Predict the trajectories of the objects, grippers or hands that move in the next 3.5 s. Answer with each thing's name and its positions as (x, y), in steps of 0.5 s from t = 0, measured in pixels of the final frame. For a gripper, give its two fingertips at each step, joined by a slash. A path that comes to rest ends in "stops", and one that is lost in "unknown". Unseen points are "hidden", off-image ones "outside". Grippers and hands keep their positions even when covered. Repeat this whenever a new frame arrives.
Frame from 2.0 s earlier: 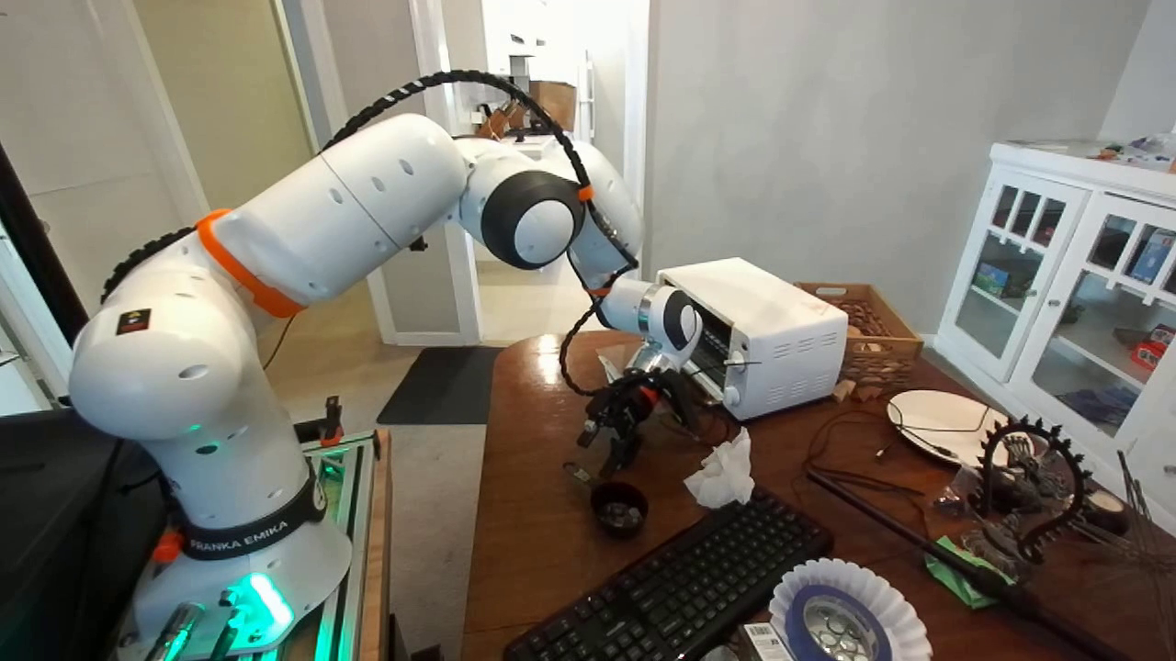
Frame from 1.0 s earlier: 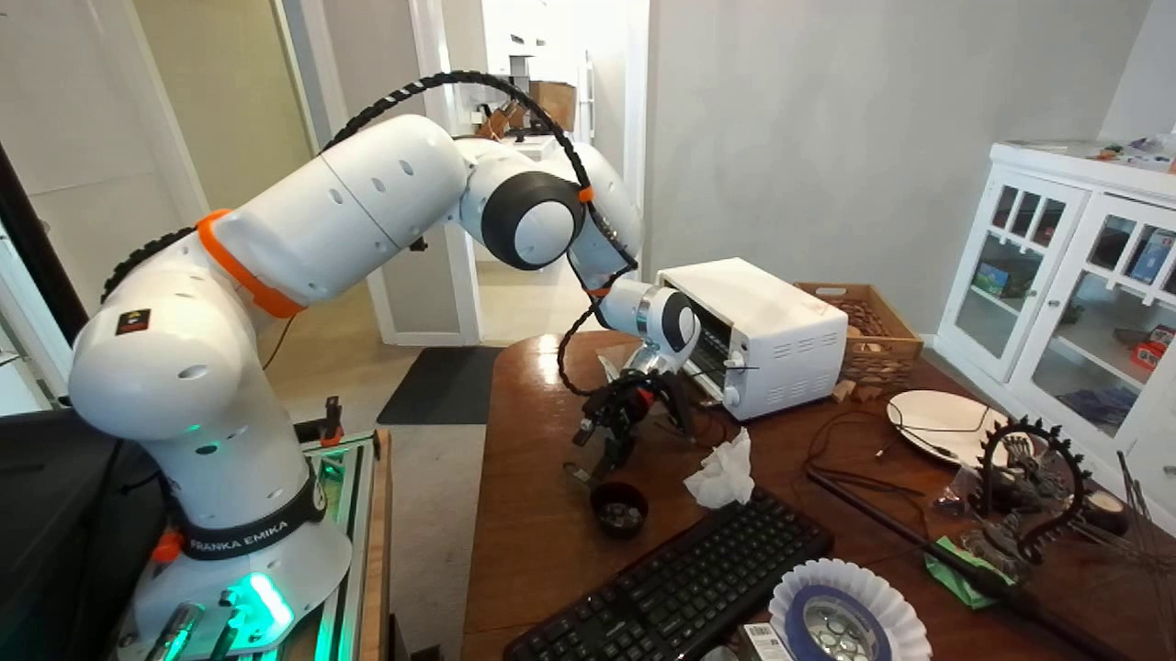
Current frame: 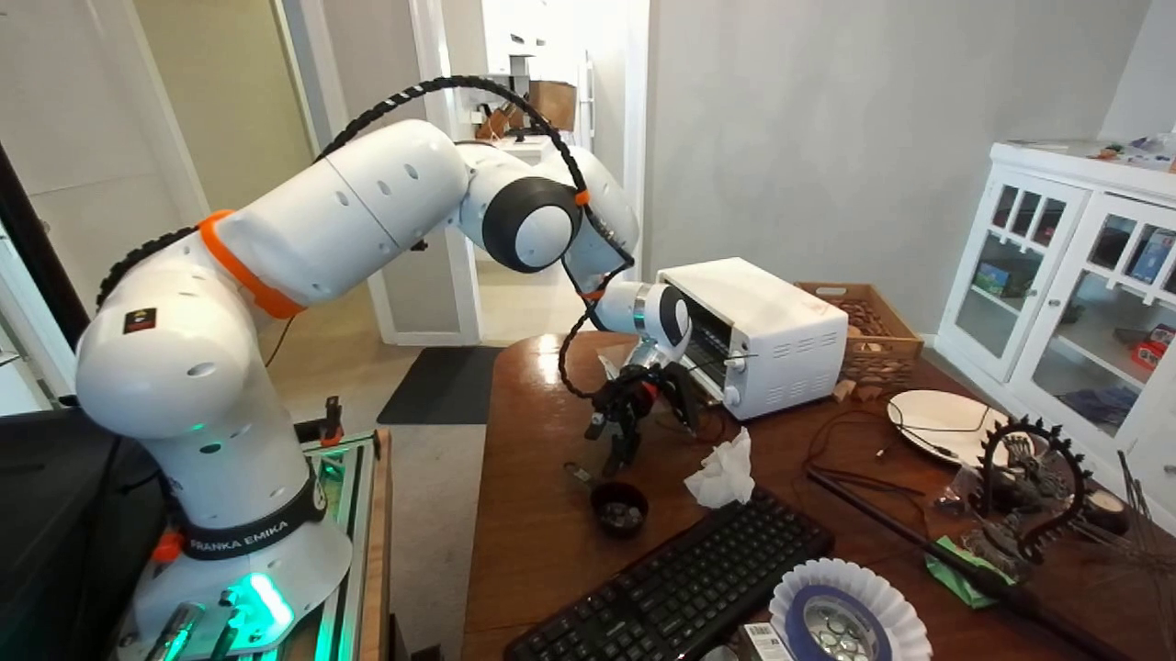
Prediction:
gripper: (608, 475)/(592, 440) (612, 458)/(600, 427) (605, 459)/(595, 426) (601, 469)/(592, 439) (603, 482)/(594, 456) (595, 493)/(588, 477) (589, 492)/(588, 490) (586, 490)/(585, 489)

